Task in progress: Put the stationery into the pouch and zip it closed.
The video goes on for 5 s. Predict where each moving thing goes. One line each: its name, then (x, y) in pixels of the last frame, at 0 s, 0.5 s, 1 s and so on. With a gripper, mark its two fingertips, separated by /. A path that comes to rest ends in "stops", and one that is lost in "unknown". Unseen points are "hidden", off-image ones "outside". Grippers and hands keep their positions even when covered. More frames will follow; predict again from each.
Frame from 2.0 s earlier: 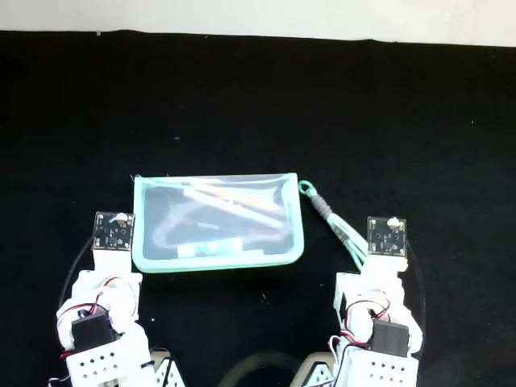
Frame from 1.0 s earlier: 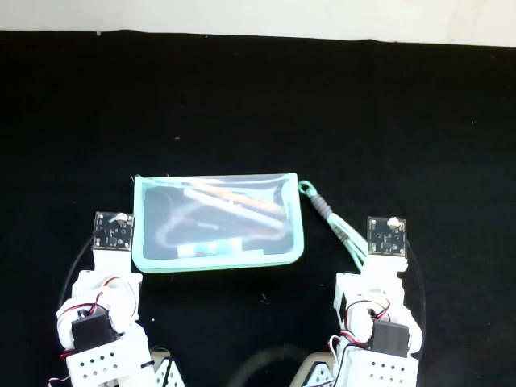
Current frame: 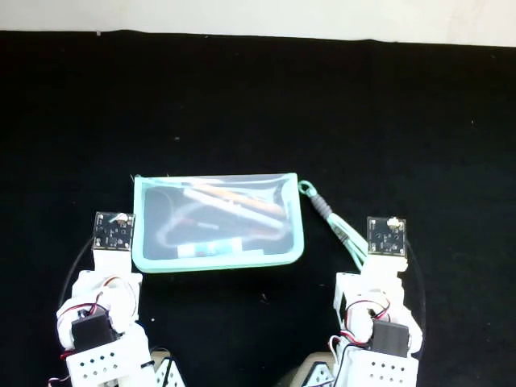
left gripper: (135, 263)/(127, 261) (136, 261)/(127, 259) (132, 256)/(122, 254) (120, 242)/(110, 240) (111, 227)/(101, 225) (114, 236)/(103, 234) (116, 246)/(106, 244) stops
right gripper: (360, 273)/(369, 273) (360, 273)/(369, 273) (359, 267)/(368, 267) (359, 256)/(369, 256) (363, 244)/(375, 243) (356, 240)/(374, 235) (348, 235)/(373, 227) (349, 241)/(374, 231) (343, 242)/(364, 232) (337, 239)/(348, 231) (340, 227)/(347, 221)

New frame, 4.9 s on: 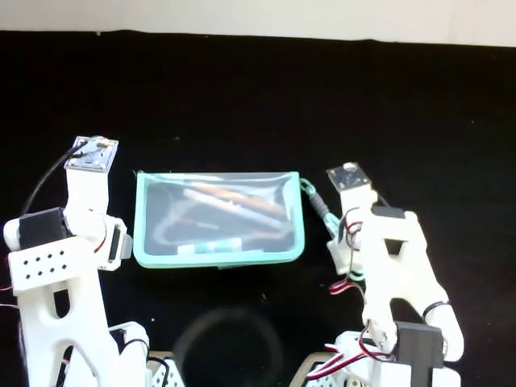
translucent mint zipper pouch: (219, 219) (221, 219) (225, 224) (215, 215) (199, 215) (180, 208) (159, 192) (147, 186) (137, 186) (116, 193) (93, 201)
left gripper: (116, 245)/(106, 244) (116, 244)/(106, 242) (114, 232)/(105, 230) (114, 229)/(104, 227) (105, 210)/(95, 209) (118, 235)/(99, 231) (147, 248)/(121, 242) (153, 247)/(126, 240) (93, 223)/(67, 225) outside outside
right gripper: (338, 237)/(345, 231) (349, 185)/(357, 180) (332, 152)/(341, 148) (289, 119)/(299, 116) (212, 119)/(225, 113) (171, 80)/(187, 73) (138, 48)/(155, 42) (91, 63)/(110, 54) (54, 99)/(70, 89) (38, 121)/(51, 110) (25, 139)/(37, 127)

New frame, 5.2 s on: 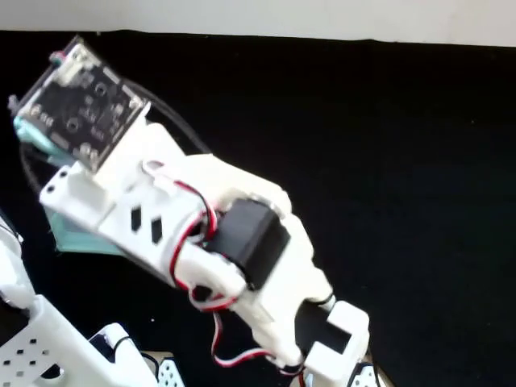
translucent mint zipper pouch: (83, 205) (61, 242) (68, 259) (63, 254) (63, 251) (64, 247) (67, 244) (64, 239) (75, 246) (70, 242) (64, 237)
right gripper: (20, 146)/(31, 134) (9, 158)/(19, 145) (29, 137)/(39, 126) (35, 132)/(45, 120) (40, 127)/(50, 116) (42, 124)/(52, 113) (47, 119)/(57, 108) (48, 119)/(58, 107) (48, 119)/(58, 107) (51, 114)/(61, 104) (54, 110)/(65, 100)

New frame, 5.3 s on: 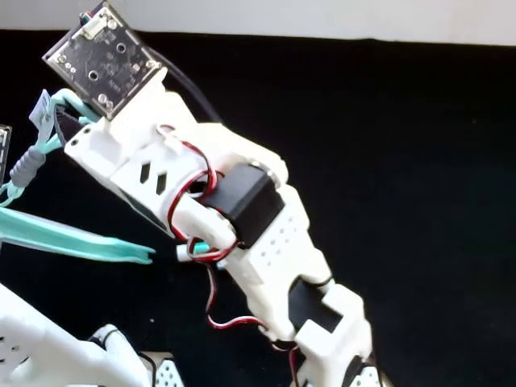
translucent mint zipper pouch: (61, 235) (67, 227) (81, 214) (92, 182) (202, 231) (192, 214) (174, 193) (143, 177) (125, 171) (133, 171) (145, 172)
left gripper: (2, 240)/(0, 227) (5, 224)/(0, 218) (32, 198)/(3, 185) (24, 177)/(0, 171) (8, 181)/(0, 179) (24, 193)/(0, 191) (46, 214)/(17, 211) (24, 237)/(4, 236) (9, 243)/(0, 243) (9, 241)/(0, 241) (52, 245)/(31, 244)
right gripper: (56, 107)/(67, 98) (59, 106)/(69, 96) (77, 91)/(88, 81) (152, 87)/(163, 79) (173, 102)/(185, 94) (133, 104)/(144, 95) (69, 132)/(81, 121) (13, 203)/(20, 190) (0, 222)/(6, 209) (30, 148)/(39, 137) (86, 77)/(98, 69)

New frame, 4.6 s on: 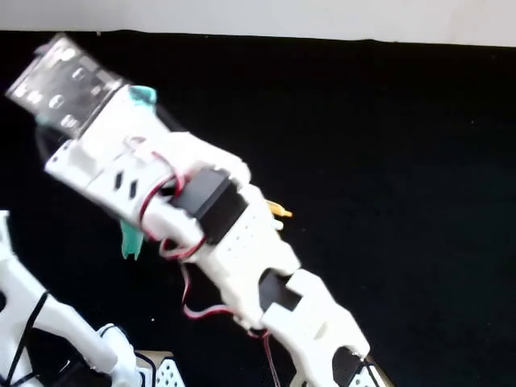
translucent mint zipper pouch: (136, 172) (148, 172) (172, 171) (188, 169) (200, 163) (206, 148) (164, 154) (122, 160) (112, 155) (113, 147) (117, 146)
brown-capped black pen: hidden (227, 227) (227, 227) (227, 227) (230, 227) (241, 224) hidden hidden hidden hidden (241, 224)
left gripper: (10, 240)/(0, 240) (62, 246)/(39, 245) (105, 251)/(78, 245) (142, 254)/(116, 241) (164, 260)/(140, 240) (185, 267)/(162, 244) (181, 265)/(158, 242) (177, 263)/(154, 241) (169, 257)/(146, 236) (158, 252)/(134, 232) (153, 260)/(128, 238)
right gripper: (37, 129)/(48, 119) (99, 64)/(111, 56) (156, 18)/(170, 13) (199, 0)/(213, 0) (229, 0)/(245, 0) (221, 6)/(237, 6) (139, 39)/(155, 33) (57, 71)/(73, 61) (67, 72)/(82, 61) (111, 63)/(124, 53) (125, 60)/(139, 51)

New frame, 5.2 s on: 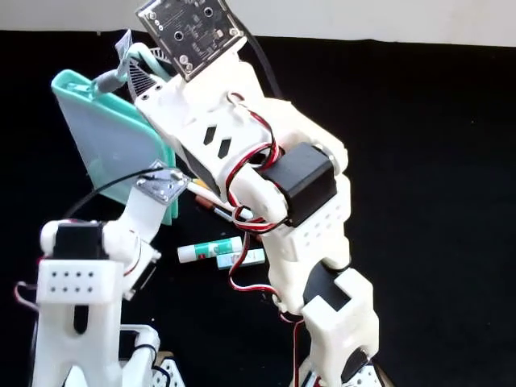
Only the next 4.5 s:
translucent mint zipper pouch: (119, 146) (131, 139) (115, 151) (97, 201) (93, 204) (92, 189) (91, 190) (90, 192) (88, 194) (88, 198)
left gripper: (152, 264)/(126, 241) (93, 244)/(58, 227) (24, 195)/(0, 185) outside (19, 191)/(0, 168) (21, 189)/(4, 166) (25, 186)/(10, 161) (30, 183)/(16, 157) (26, 178)/(20, 162) (23, 175)/(21, 164)
right gripper: (131, 59)/(144, 50) (129, 58)/(143, 49) (77, 98)/(89, 86) (75, 95)/(88, 84) (80, 72)/(93, 62) (84, 61)/(97, 51) (84, 65)/(97, 55) (84, 69)/(97, 59) stops

